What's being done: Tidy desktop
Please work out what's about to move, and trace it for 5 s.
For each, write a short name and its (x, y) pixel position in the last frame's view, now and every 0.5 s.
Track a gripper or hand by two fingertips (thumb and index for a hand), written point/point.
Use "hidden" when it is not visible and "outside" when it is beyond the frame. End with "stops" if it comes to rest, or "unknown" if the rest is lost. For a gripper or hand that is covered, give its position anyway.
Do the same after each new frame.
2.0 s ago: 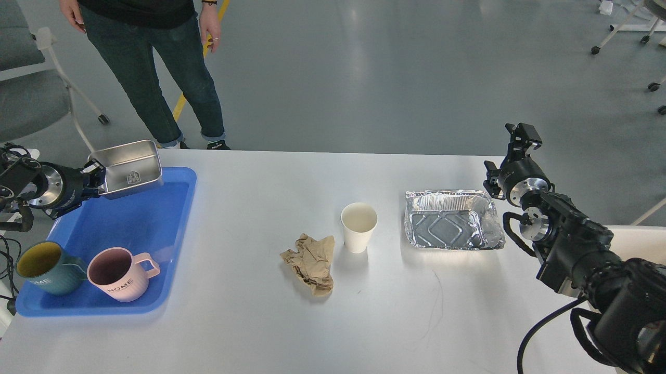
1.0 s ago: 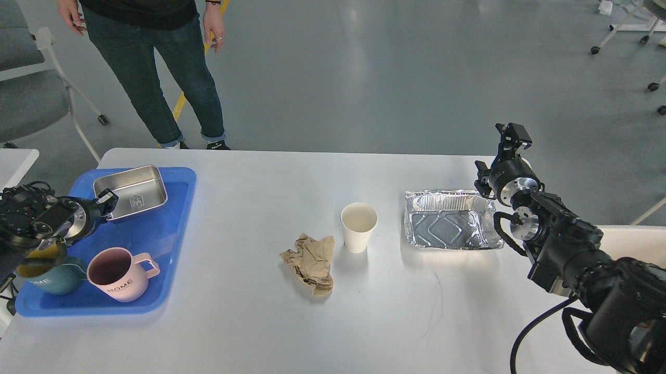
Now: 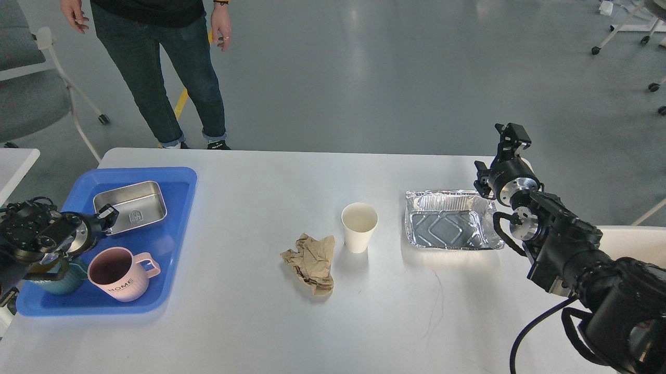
hand on the left: (83, 22)/(87, 30) (80, 24)/(84, 33) (44, 35)/(40, 45) outside outside outside outside outside outside outside outside
hand on the right: (215, 41)/(224, 51) (219, 40)/(227, 50) (218, 38)/(226, 47) (173, 35)/(184, 43) (145, 36)/(157, 46) (138, 37)/(151, 50) (140, 37)/(153, 49) (140, 38)/(153, 50) (136, 41)/(148, 52) (132, 42)/(144, 53) (132, 44)/(145, 55)
robot's left gripper: (103, 231)/(101, 232) (111, 221)/(87, 246) (118, 147)/(92, 179) (181, 38)/(196, 85) (250, 95)/(283, 126) (246, 121)/(282, 144) (246, 135)/(282, 156) (246, 139)/(282, 160) (246, 140)/(282, 161) (237, 155)/(272, 176) (216, 160)/(252, 180)
robot's right gripper: (497, 124)/(478, 158) (497, 125)/(478, 158) (495, 122)/(477, 156) (491, 119)/(473, 153) (488, 120)/(470, 154) (473, 111)/(454, 146) (458, 109)/(438, 143) (459, 112)/(439, 146) (446, 110)/(428, 145) (455, 141)/(461, 174) (475, 171)/(497, 196)

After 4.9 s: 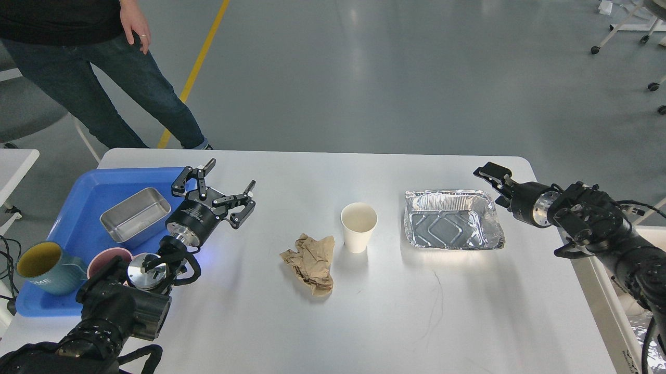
hand on the left: outside outside outside outside outside (41, 76)/(43, 84) (47, 70)/(50, 79) (71, 58)/(74, 66) (79, 44)/(80, 53) (66, 32)/(66, 42) (49, 26)/(51, 36)
hand on the right: (131, 44)/(145, 54) (137, 47)/(149, 58) (143, 51)/(156, 61) (149, 54)/(163, 64) (149, 56)/(162, 65) (145, 41)/(158, 51) (157, 33)/(169, 43) (185, 21)/(194, 31) outside outside outside
robot's left gripper: (222, 162)/(258, 182) (169, 147)/(207, 166) (167, 141)/(205, 161) (175, 146)/(212, 167) (175, 153)/(212, 175) (182, 155)/(219, 177) (184, 162)/(220, 183) (183, 166)/(219, 188) (188, 169)/(223, 191) (196, 170)/(230, 192) (195, 174)/(230, 196)
robot's right gripper: (475, 170)/(495, 196) (500, 164)/(528, 181) (557, 173)/(589, 189) (587, 205)/(619, 218) (567, 183)/(596, 193) (580, 196)/(614, 207) (542, 191)/(577, 200) (496, 190)/(531, 195) (463, 218)/(497, 222) (457, 204)/(490, 209) (449, 210)/(482, 210)

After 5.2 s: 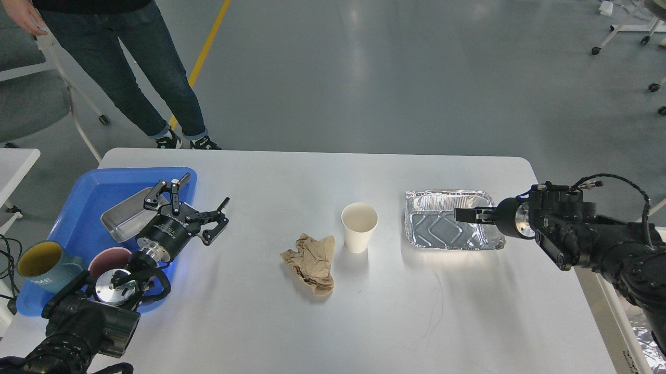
aluminium foil tray: (454, 220) (454, 220) (454, 220) (454, 220) (454, 220) (450, 220) (443, 219) (439, 221) (435, 234) (438, 245) (457, 246)
hand on the left: (44, 25)/(46, 34) (53, 21)/(55, 30) (78, 13)/(78, 22) (86, 10)/(87, 18) (89, 15)/(90, 24) (87, 22)/(89, 31) (84, 26)/(86, 35) (82, 27)/(85, 36) (81, 29)/(84, 38) stops
robot's left gripper: (194, 176)/(229, 198) (195, 176)/(230, 199) (183, 180)/(218, 202) (172, 180)/(207, 203) (171, 181)/(206, 204) (169, 181)/(204, 204) stops
robot's right gripper: (453, 212)/(487, 212) (475, 223)/(510, 223) (477, 227)/(512, 226) (476, 232)/(511, 232) (465, 234)/(499, 233) (467, 232)/(490, 232) (466, 240)/(481, 239) (466, 247)/(474, 246) (466, 253)/(466, 253) (468, 250)/(468, 250) (495, 253)/(495, 253)

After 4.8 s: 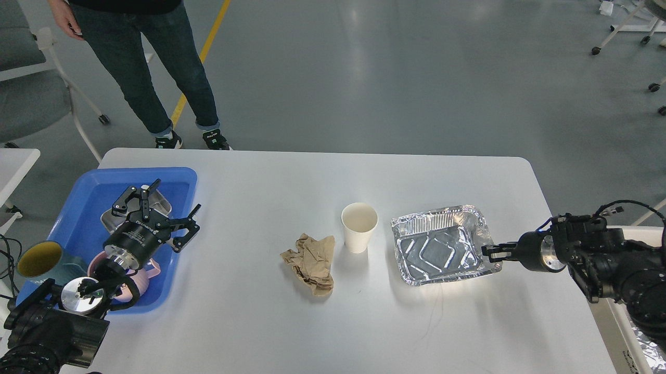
aluminium foil tray: (444, 245) (471, 247) (448, 224) (439, 207) (435, 199) (432, 194) (433, 193) (432, 182) (430, 173) (428, 164) (428, 162)
robot's left gripper: (165, 182)/(200, 205) (169, 178)/(204, 202) (171, 180)/(206, 204) (171, 180)/(206, 204) (167, 173)/(203, 197) (170, 173)/(206, 197) (160, 157)/(200, 177) (154, 132)/(189, 160) (169, 125)/(174, 166) (55, 146)/(33, 186) outside
robot's right gripper: (481, 250)/(481, 250) (511, 254)/(511, 254) (485, 229)/(485, 229) (478, 215)/(478, 215) (470, 205)/(470, 205) (471, 204)/(471, 204) (469, 206)/(469, 206) (469, 194)/(469, 194) (466, 188)/(466, 188) (464, 179)/(464, 179) (465, 176)/(465, 176)

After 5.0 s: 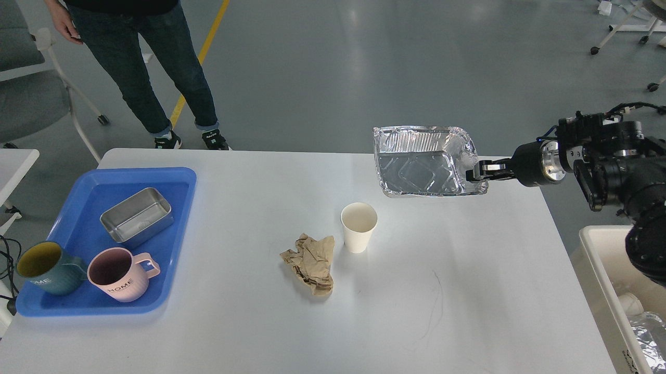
aluminium foil tray: (428, 162) (424, 160) (424, 160) (424, 159) (424, 158) (425, 157) (427, 159) (430, 168) (434, 181) (437, 193) (437, 190)
robot's left gripper: outside outside outside outside outside outside (127, 166)/(91, 183) (240, 169)/(206, 183) (294, 185)/(261, 198) (309, 193)/(277, 206) (335, 201)/(302, 213)
robot's right gripper: (465, 177)/(465, 177) (461, 175)/(461, 175) (460, 176)/(460, 176) (461, 175)/(461, 175) (461, 174)/(461, 174) (462, 170)/(462, 170) (463, 175)/(463, 175) (467, 182)/(467, 182) (474, 205)/(474, 205) stops

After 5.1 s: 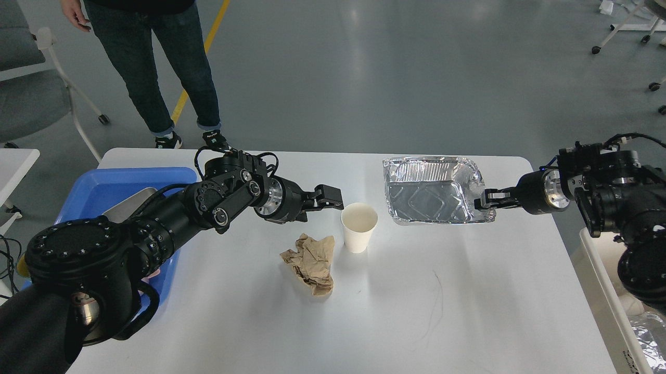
hand on the left: (84, 23)/(90, 30) (97, 25)/(100, 33) (79, 30)/(84, 39) (81, 31)/(85, 40) (91, 35)/(95, 45) (100, 37)/(103, 47) (104, 32)/(106, 42) (108, 27)/(110, 37) (109, 28)/(112, 39) (112, 31)/(115, 42) (112, 38)/(114, 50)
hand on the right: outside outside outside outside outside outside outside (263, 130)/(324, 118) (245, 126)/(276, 130) outside outside
robot's left gripper: (339, 203)/(306, 214) (343, 217)/(310, 228) (342, 218)/(313, 227) (337, 226)/(313, 233) (345, 212)/(312, 222) (335, 201)/(303, 210) (341, 213)/(309, 224) (341, 218)/(314, 228) (340, 220)/(312, 229) (343, 218)/(311, 229) (345, 196)/(315, 211)

